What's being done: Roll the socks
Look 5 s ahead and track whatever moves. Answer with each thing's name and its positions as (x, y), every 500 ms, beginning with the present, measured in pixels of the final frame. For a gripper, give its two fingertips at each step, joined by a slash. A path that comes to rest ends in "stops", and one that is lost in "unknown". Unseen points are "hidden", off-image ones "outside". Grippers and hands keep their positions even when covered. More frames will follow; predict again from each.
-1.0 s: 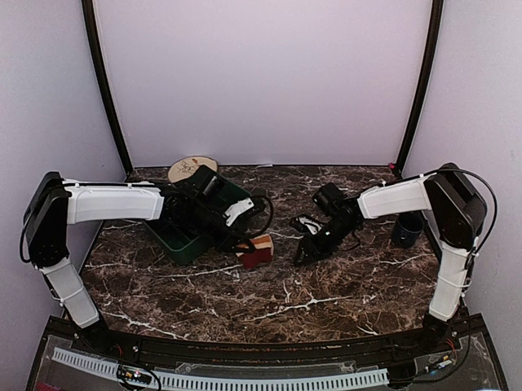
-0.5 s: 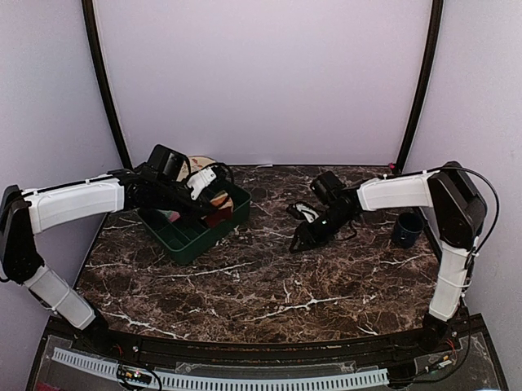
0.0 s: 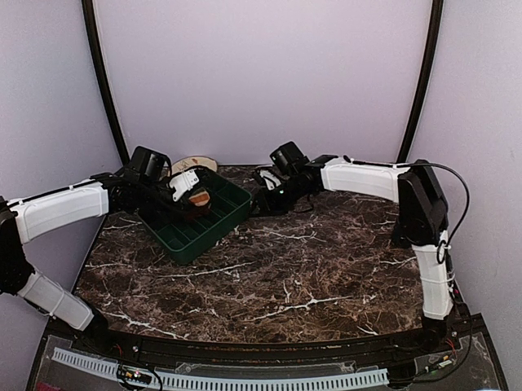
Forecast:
red and orange striped sock roll: (196, 204) (189, 214) (189, 218) (195, 223) (213, 243) (214, 234) hidden hidden (224, 248) (229, 247) (231, 248)
green divided tray: (196, 216) (196, 216) (196, 216) (192, 228) (195, 232) (196, 233) (197, 234) (199, 235) (201, 235) (204, 235) (206, 236)
pink and teal sock roll: hidden hidden hidden (170, 235) (174, 240) (175, 241) hidden hidden (180, 245) (183, 247) (186, 248)
robot's left gripper: (190, 202)/(193, 206) (184, 209)/(186, 214) (184, 213)/(186, 218) (189, 217)/(190, 221) (214, 237)/(214, 242) (207, 225)/(208, 231) (209, 220)/(210, 226) (212, 238)/(212, 243) (220, 243)/(221, 249) (227, 246)/(227, 251) (230, 251)/(230, 256)
robot's right gripper: (250, 216)/(259, 216) (232, 210)/(243, 212) (230, 211)/(242, 214) (235, 210)/(239, 210) (240, 209)/(243, 209) (241, 209)/(244, 209) (242, 209)/(245, 209) stops

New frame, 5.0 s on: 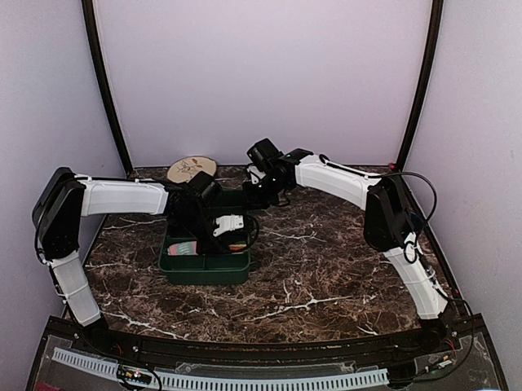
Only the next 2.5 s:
robot's left gripper: (230, 252)/(230, 256) (228, 243)/(230, 257) (225, 236)/(228, 251) (204, 186)/(213, 203) (170, 176)/(187, 190) (132, 181)/(153, 185)
robot's right gripper: (246, 208)/(249, 209) (247, 209)/(249, 209) (247, 209)/(250, 209) (246, 208)/(256, 208) (247, 185)/(275, 184) (295, 188)/(324, 185)

